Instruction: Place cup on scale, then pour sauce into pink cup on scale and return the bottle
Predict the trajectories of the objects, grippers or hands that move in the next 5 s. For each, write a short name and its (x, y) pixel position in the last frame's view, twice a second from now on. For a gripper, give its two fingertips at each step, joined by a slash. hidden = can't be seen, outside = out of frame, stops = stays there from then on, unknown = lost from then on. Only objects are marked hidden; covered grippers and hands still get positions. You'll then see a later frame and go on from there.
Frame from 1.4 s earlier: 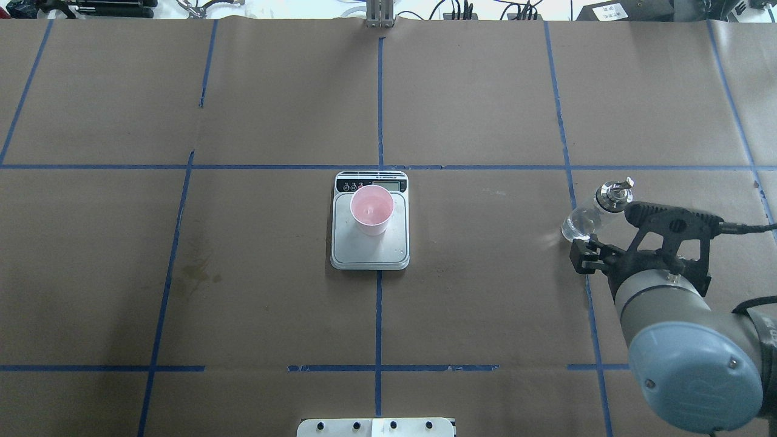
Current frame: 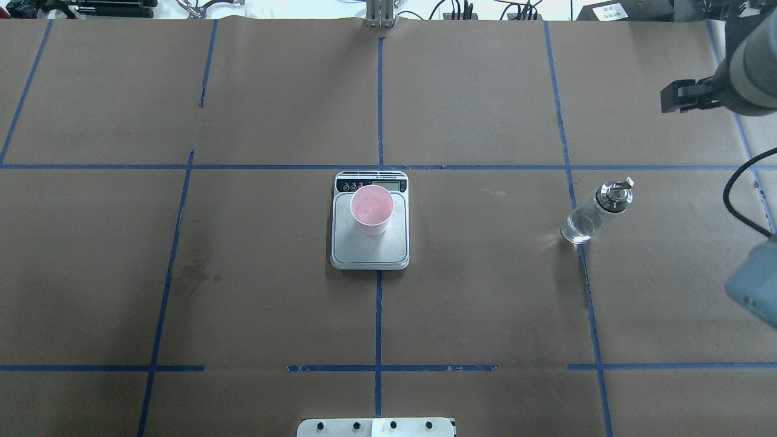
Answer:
robot's right gripper: (688, 105)/(772, 93) (755, 83)/outside outside outside outside outside outside outside outside outside outside

